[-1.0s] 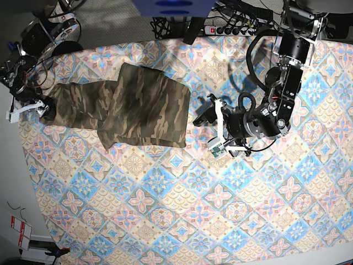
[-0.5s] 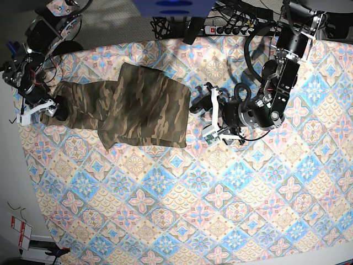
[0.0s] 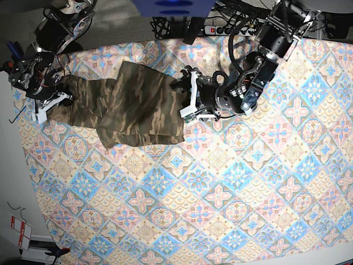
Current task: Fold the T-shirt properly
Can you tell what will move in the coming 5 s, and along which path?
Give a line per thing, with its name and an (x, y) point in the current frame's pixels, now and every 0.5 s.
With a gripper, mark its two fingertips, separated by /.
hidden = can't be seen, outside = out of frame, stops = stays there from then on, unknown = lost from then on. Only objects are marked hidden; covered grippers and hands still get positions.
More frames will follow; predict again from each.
camouflage T-shirt: (124, 107) (114, 118) (130, 130) (146, 128) (148, 128) (148, 128) (149, 125) (151, 122) stops
robot's left gripper: (188, 99)/(179, 83) (158, 104)/(148, 90) (161, 107)/(150, 93) (176, 112)/(163, 100) (210, 123)/(197, 112) (218, 117)/(205, 106) (228, 137)/(213, 121) (163, 133)/(154, 114) (173, 112)/(163, 99) (171, 113)/(160, 102) (176, 134)/(167, 115)
robot's right gripper: (75, 93)/(74, 93) (61, 119)/(60, 119) (92, 139)/(90, 139) (136, 126)/(135, 127) (153, 114)/(151, 118) (184, 113)/(178, 132) (175, 144)/(175, 144) (99, 139)/(99, 139) (116, 111)/(116, 111) (124, 108)/(123, 108) (104, 129)/(104, 130)

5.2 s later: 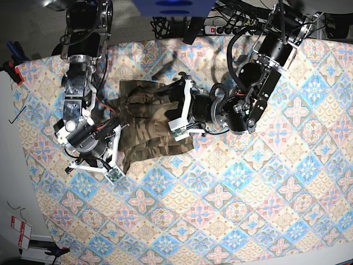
camouflage T-shirt: (152, 121) (152, 121) (146, 118) (141, 121) stops
robot's left gripper: (168, 107)/(160, 89) (179, 82)/(172, 66) (180, 103)/(171, 91) (164, 126)/(153, 116) (182, 139)/(171, 130) (201, 140)/(186, 127) (244, 113)/(225, 102) (264, 72)/(244, 66) (266, 31)/(248, 26) (253, 17)/(238, 13) (252, 16)/(238, 13)
robot's right gripper: (103, 152)/(103, 152) (119, 149)/(119, 149) (101, 122)/(101, 122) (113, 98)/(113, 99) (91, 125)/(91, 125) (68, 112)/(68, 112) (66, 82)/(66, 82) (76, 58)/(76, 59) (65, 42)/(64, 43) (92, 26)/(92, 26) (115, 26)/(115, 26)

